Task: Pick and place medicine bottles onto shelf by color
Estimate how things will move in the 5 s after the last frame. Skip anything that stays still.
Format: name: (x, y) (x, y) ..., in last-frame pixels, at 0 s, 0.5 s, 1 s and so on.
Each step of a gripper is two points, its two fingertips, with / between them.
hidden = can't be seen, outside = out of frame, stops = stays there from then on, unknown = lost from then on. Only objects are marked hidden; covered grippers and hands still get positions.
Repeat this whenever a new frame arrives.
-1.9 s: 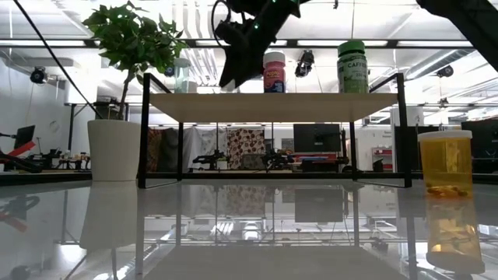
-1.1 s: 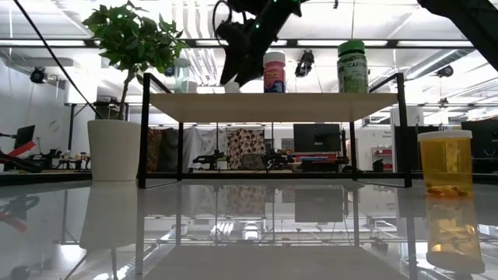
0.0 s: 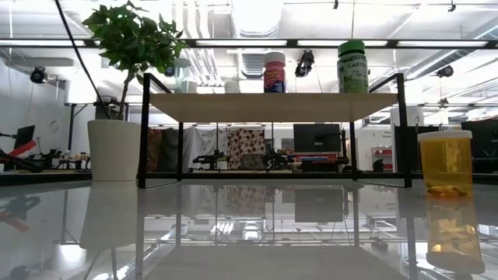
white bottle with blue label: hidden hidden hidden hidden hidden hidden (64, 156) (187, 156) (216, 165) (193, 177) (105, 173)
robot's left gripper: outside outside outside outside outside outside (76, 126)/(84, 122) (209, 125)/(216, 119) (210, 141)/(218, 137) (208, 144)/(218, 137) (190, 81)/(189, 62)
robot's right gripper: outside outside outside outside outside outside outside outside/(342, 1) outside/(358, 5) outside/(360, 5) outside/(347, 6)

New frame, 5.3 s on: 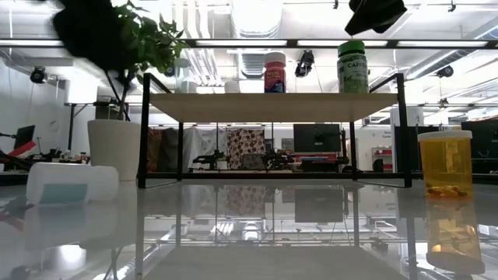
white bottle with blue label: (72, 184) (74, 183) (80, 182) (140, 99) hidden hidden hidden hidden hidden hidden hidden
robot's left gripper: (131, 86)/(126, 62) (64, 170)/(69, 174) (62, 189)/(65, 193) (163, 43)/(164, 28) outside outside outside outside outside outside outside
robot's right gripper: (359, 5)/(343, 28) outside/(340, 23) outside/(339, 22) outside outside outside outside outside outside outside outside

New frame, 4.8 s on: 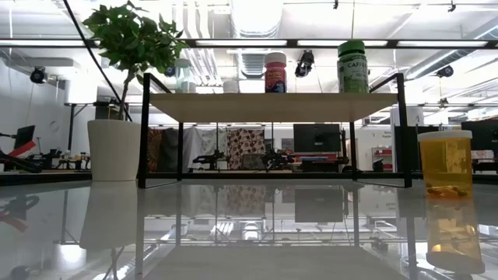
white bottle with blue label: hidden hidden hidden hidden (283, 22) (309, 75) hidden hidden hidden hidden hidden
green caffeine bottle: (352, 69) (352, 69) (352, 69) (352, 69) (352, 69) (362, 67) (370, 66) stops
robot's right gripper: outside outside outside outside (258, 4)/(261, 10) (295, 70)/(300, 74) (287, 34)/(289, 41) outside outside outside outside

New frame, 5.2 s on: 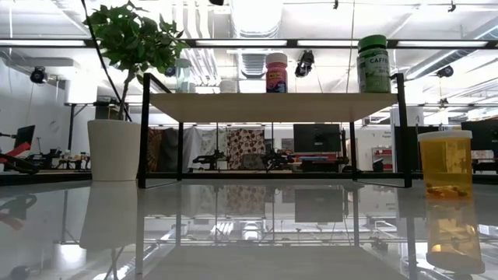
green caffeine bottle: (373, 65) (373, 65) (373, 65) (373, 65) (373, 65) (373, 65) (373, 65) (373, 65) (370, 66) (367, 67) (363, 68)
robot's right gripper: outside outside outside (262, 59)/(265, 63) (260, 82)/(264, 86) (259, 89)/(264, 93) (259, 87)/(265, 92) (281, 40)/(285, 48) (354, 1)/(354, 3) (375, 34)/(375, 34) (363, 43)/(363, 43)

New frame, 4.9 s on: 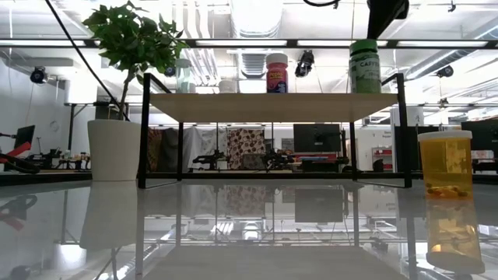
orange pill bottle: (447, 164) (447, 164) (447, 164) (447, 164) (447, 164) (447, 164) (445, 165) (453, 150) hidden (305, 9) (310, 40)
robot's right gripper: (364, 44)/(364, 44) (359, 19)/(359, 19) outside (478, 50)/(476, 51) (468, 95)/(444, 105) (455, 125)/(432, 131) (446, 144)/(428, 145) (449, 138)/(435, 142) outside outside (302, 35)/(307, 40)

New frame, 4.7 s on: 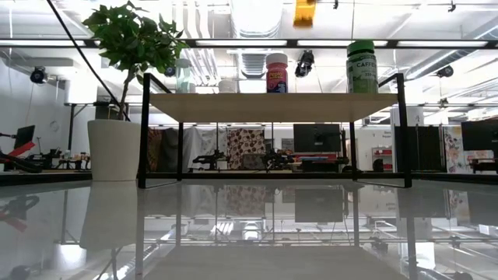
orange pill bottle: (305, 9) (315, 67) (318, 89) (319, 93) stops
robot's right gripper: outside/(303, 2) (306, 57)/(310, 62) (309, 79)/(314, 82) (310, 87)/(315, 90) (310, 86)/(317, 90) (315, 41)/(321, 50) outside outside outside outside outside

